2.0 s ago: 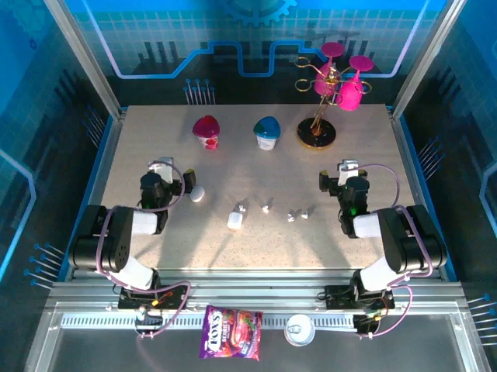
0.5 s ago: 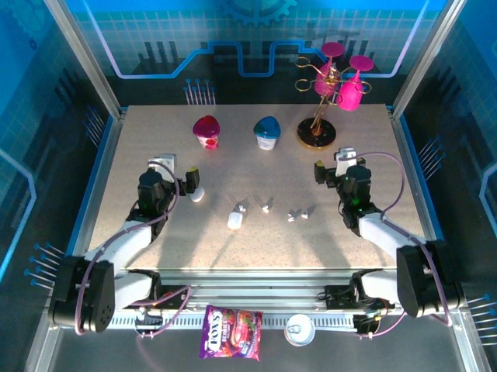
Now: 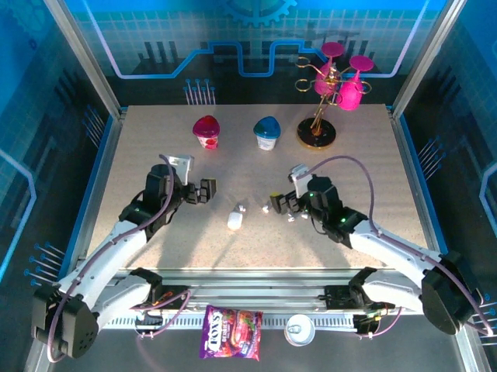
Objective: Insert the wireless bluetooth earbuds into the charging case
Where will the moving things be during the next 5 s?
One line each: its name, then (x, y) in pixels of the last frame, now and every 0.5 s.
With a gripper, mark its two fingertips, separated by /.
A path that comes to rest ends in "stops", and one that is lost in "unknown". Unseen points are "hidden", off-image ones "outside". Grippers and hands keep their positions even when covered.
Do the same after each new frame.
white charging case: (235, 220) (235, 220) hidden hidden hidden (241, 228) (249, 220) (256, 213) (268, 200) (280, 187) (281, 184)
robot's left gripper: (185, 176)/(212, 181) (183, 197)/(210, 196) (182, 202)/(208, 199) (180, 203)/(206, 199) (181, 203)/(207, 200) (181, 203)/(207, 199) (181, 203)/(207, 199) (186, 202)/(211, 199) (222, 195)/(244, 205) (267, 188)/(284, 205) (277, 180)/(288, 192)
robot's right gripper: (274, 193)/(299, 180) (234, 231)/(255, 214) (220, 226)/(241, 213) (219, 229)/(237, 213) (226, 230)/(244, 217) (233, 223)/(249, 217) (234, 229)/(249, 225) (239, 226)/(250, 223) (269, 192)/(278, 195) (280, 175)/(284, 181) (283, 175)/(285, 182)

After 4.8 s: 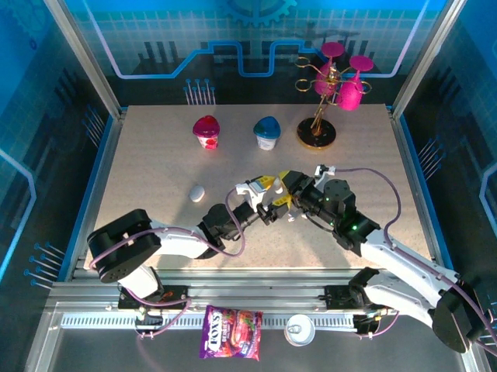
white charging case: (281, 184) (280, 182) (280, 181) (280, 181) (280, 181) (270, 180) (267, 183) (273, 191) (272, 184) (267, 176) (263, 176)
robot's left gripper: (275, 179)/(289, 194) (277, 178)/(289, 190) (279, 179)/(286, 186) (278, 178)/(287, 186) (280, 179)/(285, 183) (274, 178)/(278, 182) (263, 190)/(265, 195) (271, 193)/(272, 199) (271, 183)/(271, 189) (264, 173)/(264, 178) (262, 177)/(261, 182)
robot's right gripper: (282, 175)/(284, 182) (283, 172)/(284, 179) (283, 170)/(284, 177) (283, 171)/(284, 177) (283, 171)/(284, 177) (289, 170)/(296, 178) (285, 192)/(302, 170) (276, 199)/(290, 171) (282, 167)/(301, 148) (276, 178)/(289, 152) (269, 180)/(271, 170)

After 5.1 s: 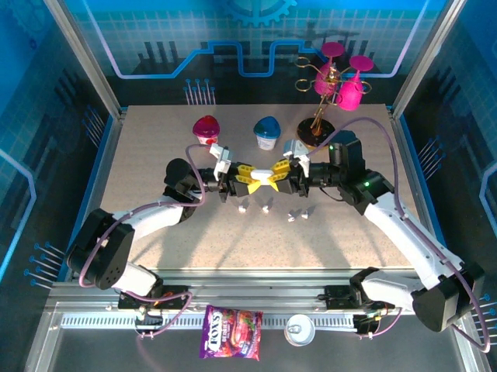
white charging case: (262, 176) (261, 175) (260, 175) (260, 174) (261, 174) (260, 171) (260, 174) (257, 175) (253, 175) (248, 175) (248, 177)
robot's left gripper: (262, 177)/(261, 182) (261, 176)/(260, 183) (261, 174)/(260, 182) (262, 173)/(260, 183) (261, 176)/(261, 178) (261, 175)/(260, 178) (262, 179)/(261, 183) (257, 179)/(257, 183) (250, 179)/(251, 183) stops
robot's right gripper: (269, 179)/(270, 173) (269, 178)/(269, 174) (268, 176)/(269, 173) (268, 175)/(269, 172) (268, 176)/(269, 171) (266, 175)/(270, 162) (267, 167)/(278, 150) (277, 162)/(290, 144) (297, 169)/(316, 170) (293, 207)/(310, 208) (277, 211)/(293, 210)

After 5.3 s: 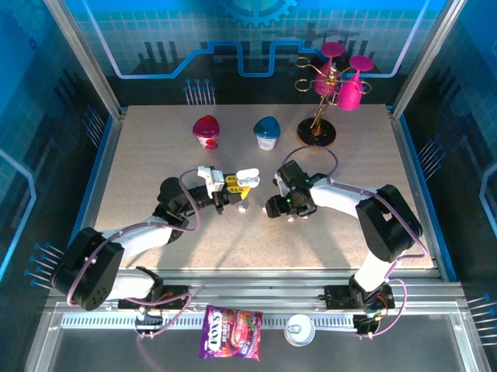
robot's right gripper: (271, 212)/(287, 209) (271, 222)/(286, 217) (272, 227)/(287, 222) (278, 226)/(295, 223) (281, 225)/(297, 227) (272, 214)/(287, 214) (284, 212)/(299, 212) (281, 218)/(294, 218) (281, 222)/(292, 222) stops

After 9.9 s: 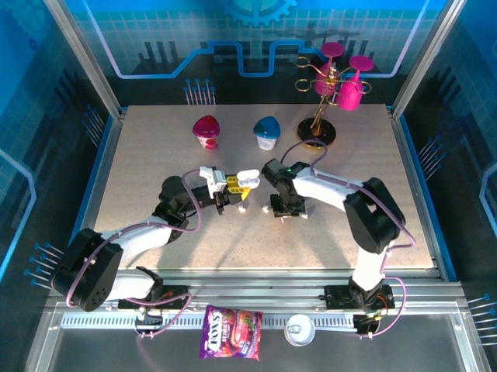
white charging case: (248, 179) (254, 177) (259, 172) (261, 170) hidden hidden (259, 167) (258, 169) (259, 174) stops
white wireless earbud: (283, 218) hidden hidden hidden hidden hidden hidden (254, 172) (256, 178) stops
robot's left gripper: (248, 182)/(249, 187) (252, 181)/(253, 185) (259, 176)/(261, 179) (262, 176)/(265, 179) (263, 174)/(265, 177) (261, 171)/(264, 174) (261, 169)/(264, 172) (258, 174)/(260, 177) (259, 178)/(260, 182) stops
robot's right gripper: (281, 216)/(288, 215) (279, 183)/(286, 182) (270, 165)/(278, 163) (260, 166)/(268, 164) (256, 165)/(264, 163) (254, 167)/(262, 165) (256, 166)/(276, 163) (298, 173)/(316, 178) (300, 211)/(314, 215) (297, 210)/(310, 213) (301, 213)/(307, 214)

